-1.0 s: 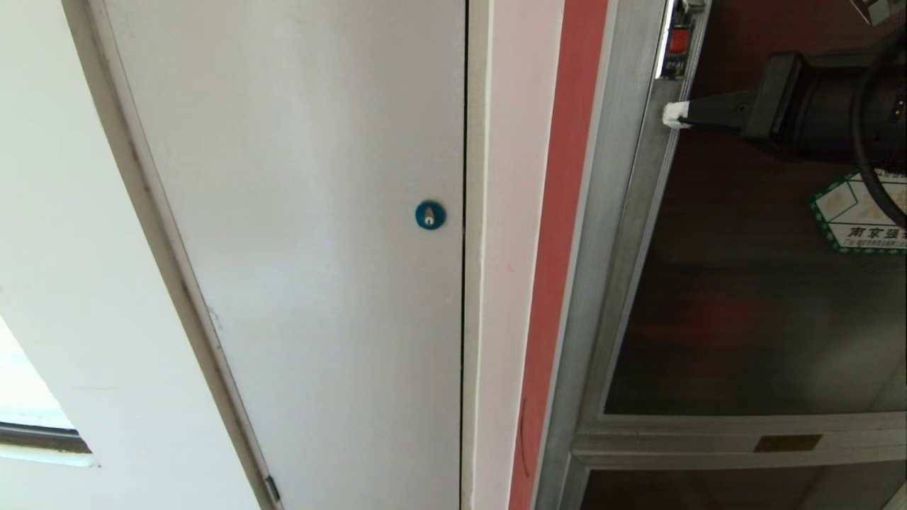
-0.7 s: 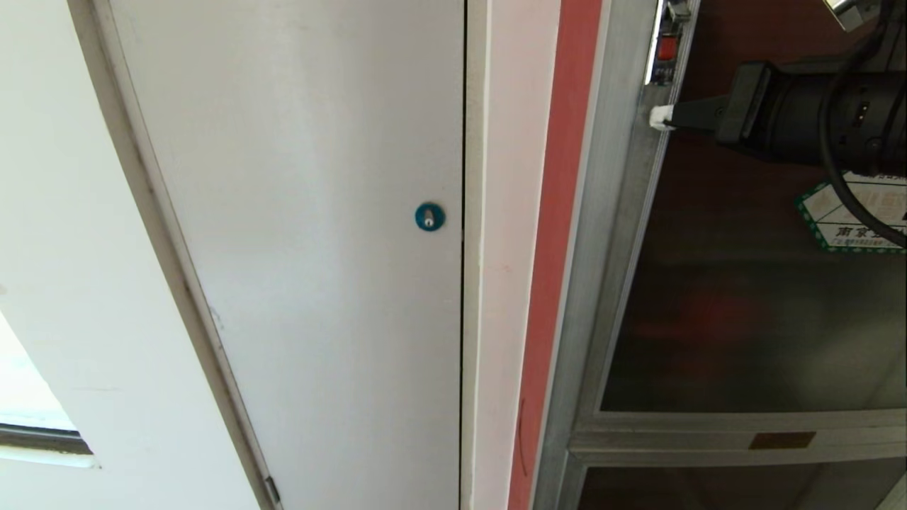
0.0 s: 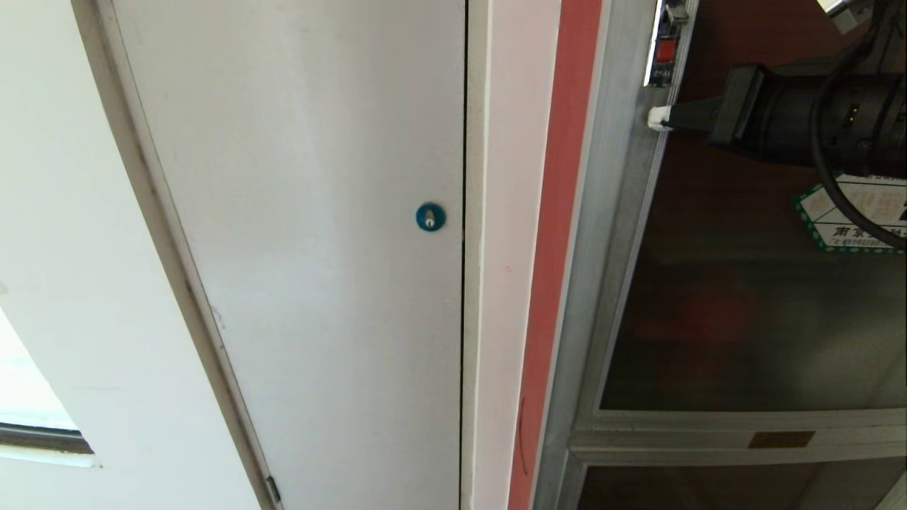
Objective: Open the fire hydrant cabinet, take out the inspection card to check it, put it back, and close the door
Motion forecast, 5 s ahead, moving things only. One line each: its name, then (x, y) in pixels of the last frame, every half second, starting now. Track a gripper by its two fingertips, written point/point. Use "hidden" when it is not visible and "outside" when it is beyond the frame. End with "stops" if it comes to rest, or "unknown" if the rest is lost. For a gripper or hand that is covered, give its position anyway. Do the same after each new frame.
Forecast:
black gripper with white tips: (649, 115)/(649, 125) (693, 72)/(693, 84) (727, 28)/(727, 41) outside (684, 2)/(684, 7) (678, 13)/(678, 24) (670, 23)/(670, 34) (666, 28)/(666, 40) outside outside outside

